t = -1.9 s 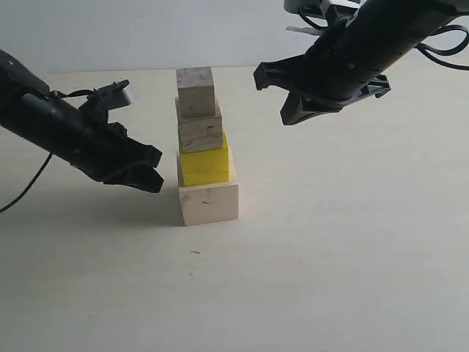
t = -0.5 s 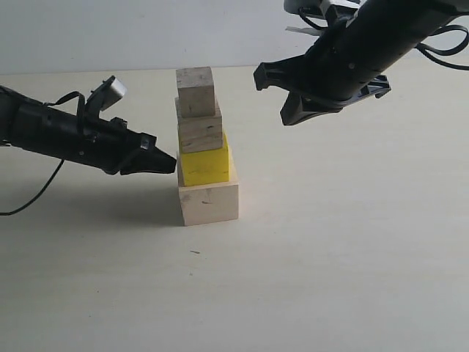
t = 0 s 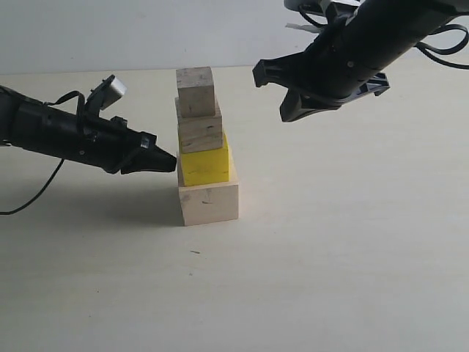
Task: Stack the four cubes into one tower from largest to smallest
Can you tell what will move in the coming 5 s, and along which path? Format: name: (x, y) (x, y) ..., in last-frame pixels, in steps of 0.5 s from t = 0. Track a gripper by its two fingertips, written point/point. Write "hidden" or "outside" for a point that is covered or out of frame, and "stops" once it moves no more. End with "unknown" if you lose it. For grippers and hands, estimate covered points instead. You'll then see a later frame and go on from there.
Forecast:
robot's left gripper: (176, 165)/(177, 165) (177, 163)/(177, 163) (177, 162)/(177, 162) (183, 165)/(183, 165) (181, 179)/(181, 179) (181, 194)/(181, 193) (182, 193)/(182, 193) (174, 177)/(174, 177) (176, 190)/(177, 190) stops
robot's right gripper: (284, 116)/(285, 116) (282, 100)/(283, 100) (281, 91)/(282, 91) (294, 92)/(294, 92) (299, 97)/(299, 97) (299, 98)/(299, 98) (299, 98)/(299, 98) (302, 91)/(302, 91) (305, 84)/(306, 84) stops

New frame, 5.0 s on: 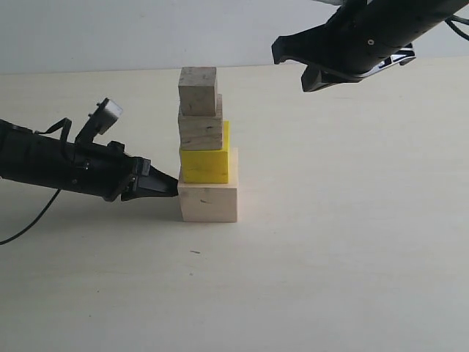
robot's left gripper: (180, 189)/(180, 189) (180, 191)/(180, 191) (180, 190)/(181, 190) (180, 190)/(181, 190) (182, 191)/(182, 191) (178, 189)/(178, 189) (181, 167)/(181, 167) (182, 162)/(182, 162) (183, 158)/(183, 158) (184, 151)/(184, 151) (185, 160)/(185, 160)

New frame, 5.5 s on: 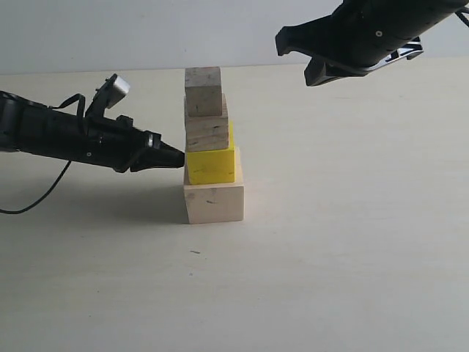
robot's left gripper: (185, 161)/(185, 160) (185, 163)/(185, 163) (179, 157)/(179, 157) (79, 27)/(79, 27) outside outside outside outside outside outside outside
robot's right gripper: (308, 79)/(309, 79) (308, 79)/(309, 79) (316, 69)/(316, 69) outside outside outside stops

